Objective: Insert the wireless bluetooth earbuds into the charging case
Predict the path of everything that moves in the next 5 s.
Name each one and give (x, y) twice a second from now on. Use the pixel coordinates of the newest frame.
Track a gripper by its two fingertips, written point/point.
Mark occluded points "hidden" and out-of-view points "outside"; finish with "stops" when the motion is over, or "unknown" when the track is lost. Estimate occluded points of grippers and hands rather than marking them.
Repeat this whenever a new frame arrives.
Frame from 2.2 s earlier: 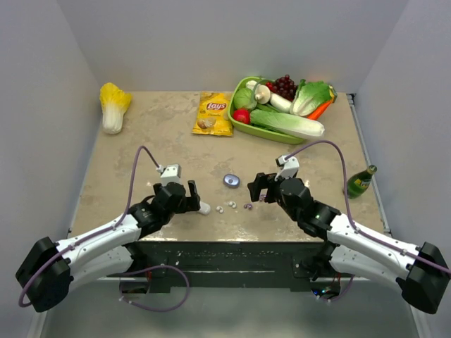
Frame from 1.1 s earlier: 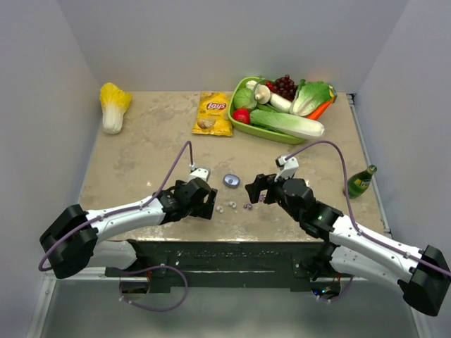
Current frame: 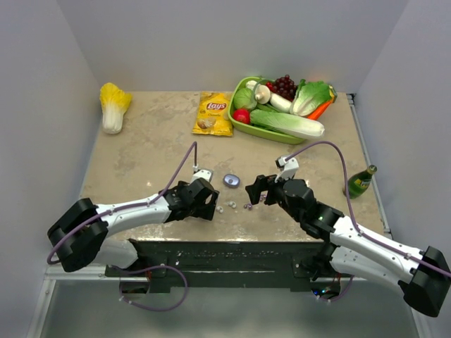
white earbud charging case: hidden hidden hidden hidden (209, 185) (213, 189) (218, 195) (221, 199) stops
robot's left gripper: (187, 204)/(210, 211) (191, 205)/(212, 212) (191, 205)/(212, 212) (193, 206)/(210, 212) (195, 200)/(213, 205) (208, 187)/(222, 197) (215, 187)/(226, 204) (218, 190)/(229, 209) stops
robot's right gripper: (246, 187)/(267, 182) (246, 187)/(267, 182) (247, 187)/(268, 182) (247, 187)/(268, 182) (246, 185)/(267, 180) (240, 175)/(261, 168) (229, 192)/(248, 182) (220, 196)/(239, 184) (219, 197)/(237, 185) (222, 194)/(240, 183) (219, 199)/(237, 187)

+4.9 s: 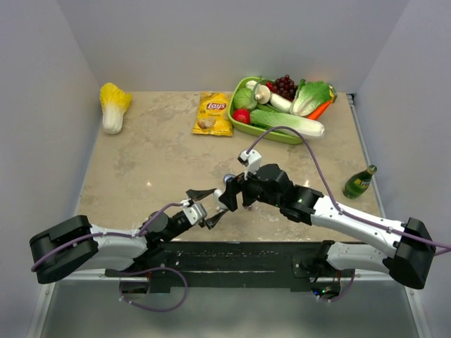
white earbud charging case: (221, 199) (220, 199) (221, 197) (221, 196) (222, 196) (222, 196) (224, 197) (225, 198) (229, 198) (231, 200) (230, 205)
robot's left gripper: (218, 190)/(229, 208) (217, 190)/(229, 207) (216, 188)/(228, 206) (215, 187)/(227, 205) (216, 187)/(228, 205) (216, 188)/(228, 206) (217, 188)/(228, 206) (218, 189)/(229, 207) (214, 188)/(230, 209) (226, 202)/(235, 226) (229, 204)/(232, 226)
robot's right gripper: (219, 198)/(237, 186) (220, 199)/(237, 187) (221, 196)/(238, 185) (226, 190)/(244, 181) (223, 192)/(238, 183) (222, 190)/(232, 185) (224, 191)/(228, 189) (229, 191)/(229, 191) (241, 176)/(242, 176) (238, 189)/(239, 188) (235, 197)/(236, 196)

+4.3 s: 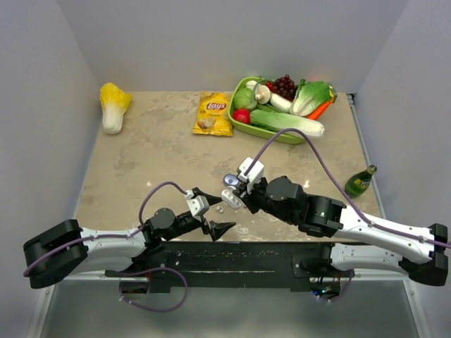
white earbud charging case: (232, 199) (231, 203) (230, 208) (229, 211) (231, 211) (232, 210) (228, 209) stops
robot's left gripper: (224, 199)/(235, 222) (229, 204)/(232, 226) (230, 203)/(233, 224) (232, 203)/(234, 219) (233, 209)/(234, 217) (233, 211)/(233, 214) (228, 208)/(229, 213) (226, 208)/(227, 213) (226, 207)/(227, 213) (226, 208)/(227, 213) (226, 209)/(227, 217)
robot's right gripper: (235, 189)/(235, 189) (236, 193)/(237, 193) (233, 200)/(234, 200) (231, 202)/(232, 202) (232, 203)/(232, 202) (233, 201)/(240, 193) (237, 188)/(247, 179) (226, 204)/(234, 194) (225, 205)/(231, 197) (227, 203)/(230, 199) (229, 205)/(231, 203)

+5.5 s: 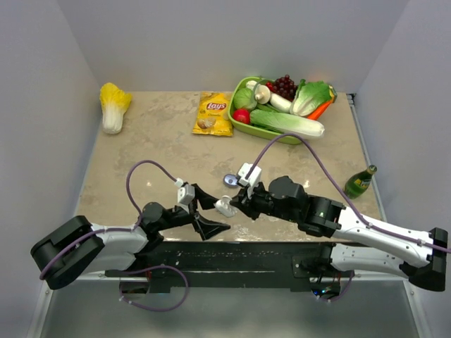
white earbud charging case: (226, 206) (228, 212) (228, 211) hidden (227, 211) (225, 213) stops
robot's left gripper: (226, 203)/(230, 225) (231, 202)/(233, 226) (231, 200)/(234, 221) (227, 210)/(233, 224) (231, 199)/(234, 222) (234, 202)/(237, 223) (235, 207)/(237, 223) (237, 206)/(239, 224) (237, 207)/(239, 224) (237, 209)/(239, 222) (238, 214)/(239, 221)
robot's right gripper: (230, 201)/(231, 200) (234, 206)/(235, 205) (238, 205)/(239, 203) (240, 202)/(241, 200) (235, 206)/(236, 204) stops

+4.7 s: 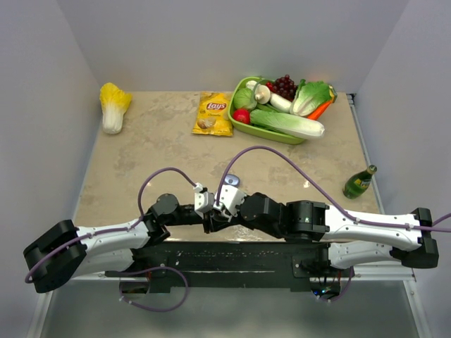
robot's right gripper: (235, 208)/(235, 206) (235, 208)/(236, 206) (234, 208)/(239, 199) (233, 208)/(239, 198) (232, 207)/(238, 197) (232, 205)/(238, 195) (230, 209)/(236, 198) (227, 209)/(230, 203) (227, 209)/(228, 206) stops

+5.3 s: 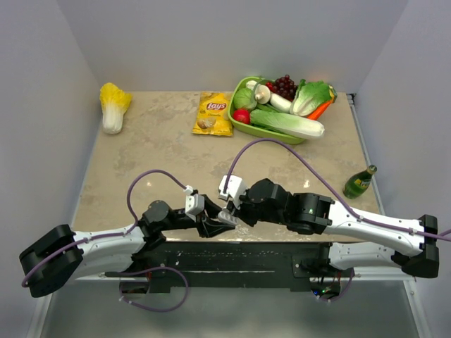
white earbud charging case: (228, 217) (228, 217) (228, 217) (228, 217) (227, 214) (225, 211) (219, 205) (213, 199) (210, 195) stops
robot's left gripper: (234, 216)/(235, 226) (234, 217)/(235, 225) (235, 218)/(235, 225) (235, 217)/(235, 224) (234, 215)/(234, 222) (231, 214)/(232, 221) (224, 206)/(226, 213) (217, 197)/(219, 204) stops
robot's right gripper: (230, 210)/(232, 207) (231, 210)/(232, 208) (231, 211)/(232, 208) (231, 212)/(235, 202) (231, 209)/(236, 197) (231, 206)/(238, 195) (251, 187)/(263, 178) (238, 204)/(245, 200) (232, 200)/(241, 196) stops

